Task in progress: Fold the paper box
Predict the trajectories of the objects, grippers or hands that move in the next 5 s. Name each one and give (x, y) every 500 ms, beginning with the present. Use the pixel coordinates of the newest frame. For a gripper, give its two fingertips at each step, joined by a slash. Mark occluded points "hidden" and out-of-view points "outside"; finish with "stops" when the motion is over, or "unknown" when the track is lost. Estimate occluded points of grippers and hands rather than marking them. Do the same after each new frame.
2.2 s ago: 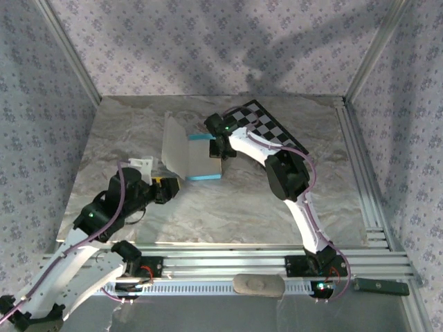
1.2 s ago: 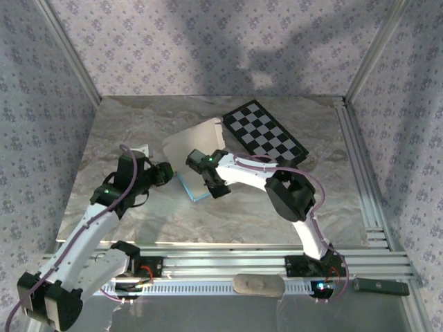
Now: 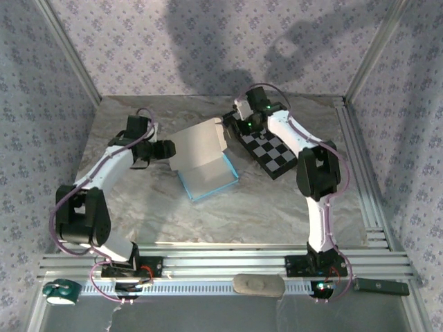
blue cardboard box: (201, 158) (201, 158) (202, 158) (202, 153) (200, 156) (199, 160) (197, 163) (197, 170) (197, 175) (198, 181) (200, 190)
robot's left gripper: (159, 153)/(172, 151) (165, 152)/(174, 151) (170, 153)/(175, 152) (172, 150)/(172, 150) (171, 150)/(171, 150) (170, 144)/(170, 144) (170, 153)/(170, 153) (171, 162)/(171, 162) (173, 169)/(173, 169) (174, 173)/(174, 173) (171, 176)/(176, 174)
robot's right gripper: (230, 134)/(242, 130) (218, 133)/(225, 128) (218, 132)/(222, 129) (220, 133)/(220, 132) (220, 137)/(220, 137) (220, 139)/(220, 139) (220, 147)/(220, 147) (221, 158)/(221, 158) (223, 164)/(223, 164) (225, 168)/(225, 168) (222, 179)/(230, 179)

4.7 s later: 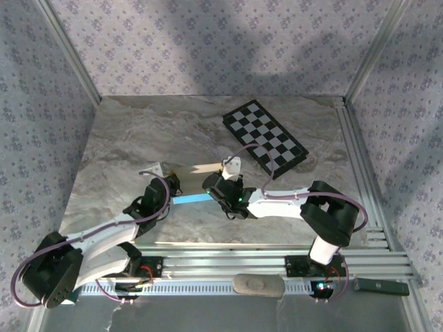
blue cardboard box: (199, 183) (201, 195) (201, 192) (202, 191) (202, 190) (203, 189) (203, 186) (203, 185) (203, 186) stops
robot's left gripper: (173, 175)/(174, 175) (170, 182)/(175, 180) (173, 185)/(176, 184) (169, 183)/(177, 179) (149, 168)/(165, 165) (162, 165)/(178, 166) (159, 165)/(175, 167) (163, 158)/(179, 160) (169, 163)/(180, 165) (172, 170)/(182, 172) (171, 171)/(180, 173)
robot's right gripper: (224, 170)/(226, 171) (223, 184)/(231, 184) (226, 182)/(227, 182) (222, 184)/(230, 183) (234, 166)/(247, 160) (228, 167)/(238, 159) (231, 163)/(242, 154) (232, 155)/(242, 146) (227, 160)/(233, 153) (229, 164)/(234, 158) (232, 165)/(235, 162)

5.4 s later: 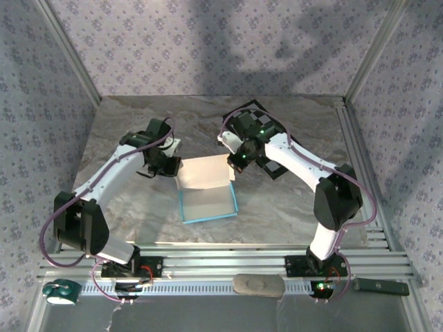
blue cardboard box: (206, 188) (204, 184) (202, 176) (201, 167) (198, 175) (196, 178) (196, 184) stops
robot's left gripper: (175, 173)/(175, 173) (174, 167)/(174, 167) (171, 152)/(171, 152) (171, 154)/(172, 154) (171, 161)/(171, 161) (173, 171)/(173, 171) (173, 179)/(174, 179) (172, 201)/(175, 200) (172, 201)/(177, 200) (168, 203)/(177, 200) (166, 183)/(176, 180)
robot's right gripper: (232, 165)/(232, 164) (230, 163)/(230, 163) (224, 149)/(225, 149) (221, 148)/(221, 148) (221, 160)/(222, 160) (223, 168)/(223, 168) (224, 176)/(224, 176) (224, 196)/(229, 195) (221, 201)/(232, 198) (210, 207)/(226, 200) (212, 189)/(229, 184)

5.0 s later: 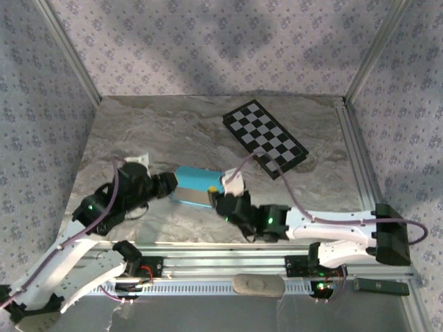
blue cardboard box: (197, 186) (199, 187) (201, 189) (202, 189) (203, 187) (202, 185) (202, 185) (202, 185) (204, 184) (207, 178) (208, 169)
robot's left gripper: (166, 182)/(176, 178) (164, 166)/(172, 162) (168, 182)/(174, 180) (171, 190)/(178, 188) (172, 188)/(178, 186) (163, 172)/(174, 170) (164, 193)/(175, 192) (167, 200)/(177, 199) (171, 199)/(179, 198) (174, 197)/(182, 195) (176, 184)/(184, 182)
robot's right gripper: (213, 188)/(229, 183) (226, 164)/(238, 167) (221, 179)/(228, 181) (227, 186)/(229, 187) (225, 178)/(227, 178) (225, 167)/(233, 167) (219, 203)/(229, 202) (219, 203)/(228, 202) (220, 202)/(228, 201) (228, 196)/(232, 196) (232, 183)/(237, 183)

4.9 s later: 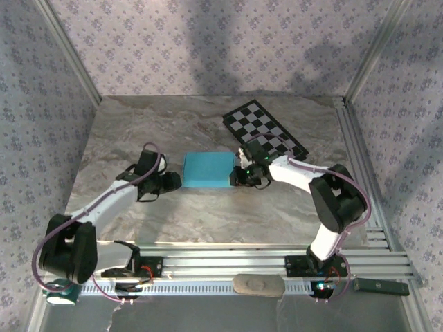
robot's left gripper: (171, 185)/(179, 183) (171, 180)/(181, 179) (172, 173)/(181, 171) (174, 178)/(183, 177) (177, 179)/(185, 178) (178, 180)/(185, 179) (177, 185)/(185, 183) (179, 185)/(186, 184) stops
robot's right gripper: (231, 183)/(236, 184) (233, 185)/(240, 185) (226, 177)/(234, 178) (224, 178)/(232, 179) (224, 178)/(231, 179) (225, 179)/(231, 179) stops

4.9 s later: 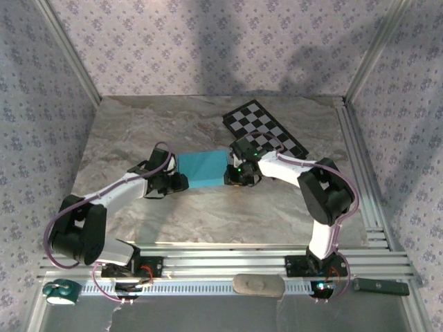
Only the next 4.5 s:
robot's left gripper: (179, 187)/(186, 185) (170, 185)/(179, 183) (175, 184)/(184, 182) (178, 183)/(186, 182) (180, 184)/(187, 181) stops

